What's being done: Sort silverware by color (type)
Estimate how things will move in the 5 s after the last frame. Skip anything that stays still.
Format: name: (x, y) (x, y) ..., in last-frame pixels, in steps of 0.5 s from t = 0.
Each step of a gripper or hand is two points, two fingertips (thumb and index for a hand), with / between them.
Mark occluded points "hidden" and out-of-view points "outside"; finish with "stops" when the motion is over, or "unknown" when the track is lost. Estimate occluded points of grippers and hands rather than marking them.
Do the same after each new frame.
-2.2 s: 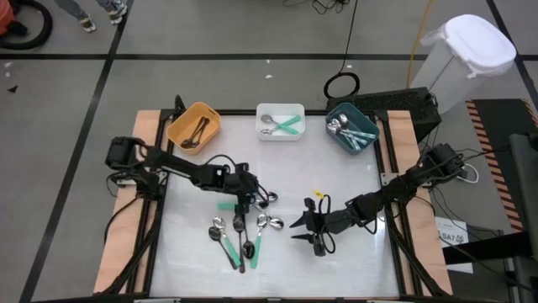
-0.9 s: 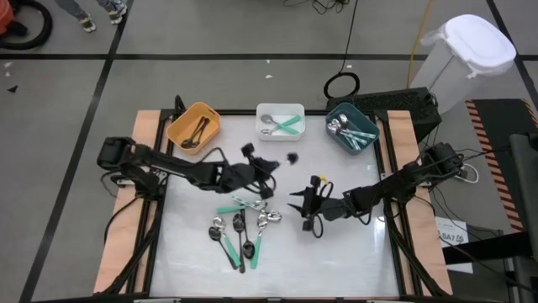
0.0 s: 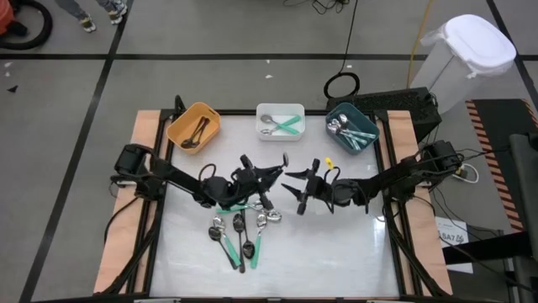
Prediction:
green-handled spoon: (276, 168) (283, 170) (291, 173) (292, 176) (294, 181) (296, 184) (294, 185) (292, 177) (282, 162) (279, 158) (278, 156)
robot's left gripper: (281, 167)/(282, 168) (285, 165)/(286, 167) (292, 167)/(293, 169) (289, 163)/(296, 174) (290, 177)/(294, 193) (294, 183)/(295, 199) (298, 184)/(299, 191) (294, 176)/(295, 177) (281, 160)/(282, 161) stops
robot's right gripper: (281, 183)/(285, 174) (278, 181)/(281, 170) (278, 179)/(280, 173) (281, 180)/(282, 178) (287, 190)/(287, 188) (288, 193)/(288, 190) (288, 192)/(287, 190) (288, 183)/(289, 179) (290, 176)/(296, 163) (287, 173)/(293, 161) (287, 170)/(293, 160)

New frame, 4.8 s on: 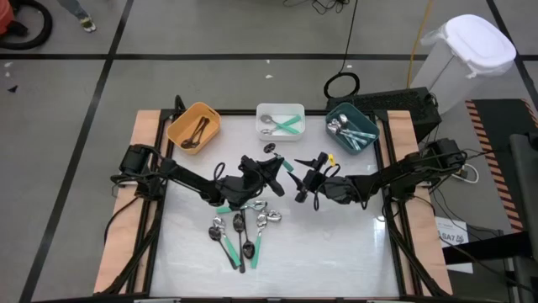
green-handled spoon: (278, 157) (277, 155) (276, 155) (276, 156) (276, 157) (278, 161) (284, 152) (287, 126) (277, 115) stops
robot's left gripper: (281, 156)/(282, 157) (281, 155)/(282, 156) (280, 155)/(281, 156) (278, 154)/(279, 155) (280, 156)/(281, 157) (285, 160)/(288, 162) (283, 162)/(293, 172) (277, 165)/(286, 178) (275, 170)/(281, 184) (275, 178)/(279, 193) (274, 179)/(277, 194)
robot's right gripper: (287, 171)/(294, 160) (287, 170)/(293, 160) (288, 168)/(292, 162) (289, 168)/(293, 161) (290, 167)/(293, 161) (290, 167)/(293, 163) (297, 160)/(299, 156) (298, 138)/(300, 134) (294, 127)/(295, 123) stops

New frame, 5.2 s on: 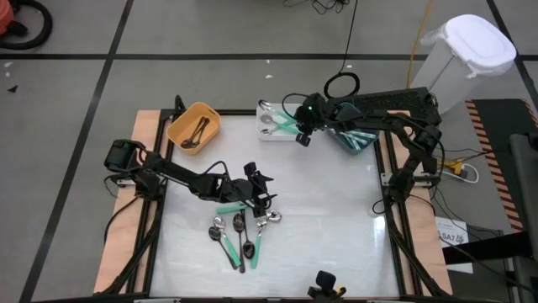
green-handled spoon: (278, 114) (279, 118) (283, 115) (285, 123) (288, 125) stops
robot's left gripper: (274, 179)/(277, 194) (273, 179)/(277, 194) (273, 179)/(276, 194) (276, 177)/(279, 192) (276, 177)/(279, 192) (276, 178)/(279, 192) (274, 179)/(277, 194) (268, 191)/(270, 205) (266, 203)/(267, 218) (258, 225)/(259, 241) (250, 236)/(250, 252)
robot's right gripper: (295, 124)/(297, 121) (296, 128)/(297, 124) (304, 126)/(305, 122) (306, 133)/(308, 129) (304, 131)/(306, 127) (302, 129)/(305, 124) (297, 137)/(301, 128) (290, 179)/(291, 168) (288, 211)/(287, 199) (284, 216)/(283, 204) (271, 233)/(270, 220)

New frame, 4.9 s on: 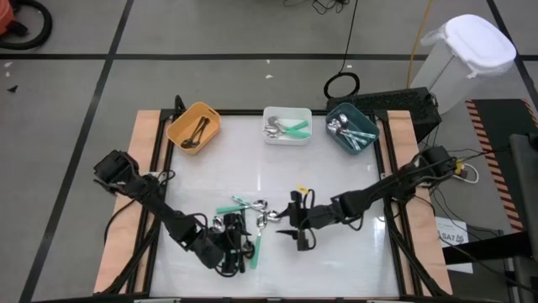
green-handled spoon: (258, 241) (258, 241) (258, 241) (258, 241) (260, 242) (261, 241) (275, 240) (282, 241) (284, 238) (279, 222) (279, 221)
robot's left gripper: (252, 235)/(252, 252) (244, 240)/(242, 256) (240, 241)/(238, 257) (240, 241)/(238, 257) (242, 237)/(241, 252) (248, 224)/(248, 240) (254, 216)/(254, 232) (262, 216)/(261, 232) (272, 215)/(271, 232) (280, 207)/(282, 224) (281, 204)/(284, 218)
robot's right gripper: (276, 231)/(275, 218) (263, 244)/(259, 232) (259, 246)/(254, 235) (262, 240)/(257, 232) (264, 239)/(261, 234) (267, 238)/(267, 238) (285, 236)/(285, 236) (294, 235)/(294, 235) (285, 236)/(285, 236) (280, 219)/(280, 219) (278, 218)/(278, 218)

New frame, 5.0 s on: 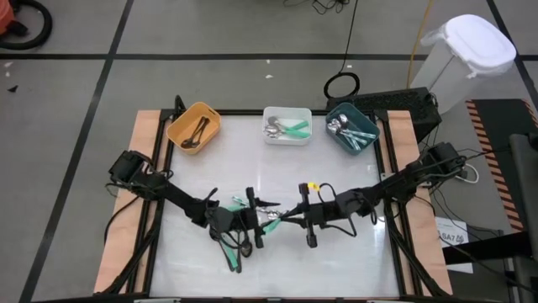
green-handled spoon: (279, 221) (279, 220) (279, 219) (277, 216) (269, 200) (265, 190) (264, 187) stops
robot's left gripper: (281, 204)/(284, 218) (283, 212)/(283, 215) (283, 211)/(284, 219) (285, 215)/(285, 216) (273, 197)/(273, 197) (262, 190)/(262, 190) (255, 178)/(255, 178) stops
robot's right gripper: (278, 218)/(278, 218) (278, 217)/(278, 217) (278, 217)/(278, 217) (278, 217)/(278, 216) (282, 211)/(282, 202) (286, 196)/(288, 186) (280, 204)/(281, 194) (280, 200)/(280, 191) (277, 200)/(275, 192) (275, 196)/(272, 189) (274, 190)/(272, 187)

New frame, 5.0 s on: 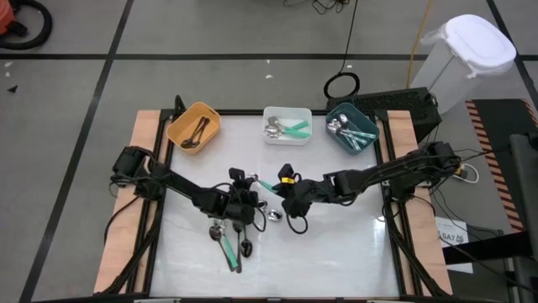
green-handled spoon: (263, 183) (264, 183) (271, 172) (278, 161) (284, 144) (287, 124) stops
human hand: outside outside outside outside outside (333, 293)/(340, 286) (325, 282)/(336, 275) outside outside outside outside
robot's left gripper: (253, 178)/(253, 178) (253, 176)/(253, 176) (254, 175)/(254, 178) (253, 171)/(257, 180) (256, 176)/(259, 187) (257, 175)/(260, 187) (257, 175)/(260, 187) (258, 177)/(261, 189) (259, 180)/(261, 193) (259, 191)/(261, 204) (255, 200)/(257, 212)
robot's right gripper: (274, 190)/(272, 187) (273, 190)/(271, 186) (273, 189)/(272, 187) (279, 176)/(278, 173) (291, 145)/(290, 143) (292, 123)/(291, 120) (292, 123)/(291, 118) (298, 123)/(297, 111) (306, 159)/(305, 146) (303, 213)/(299, 199) (304, 224)/(302, 210)

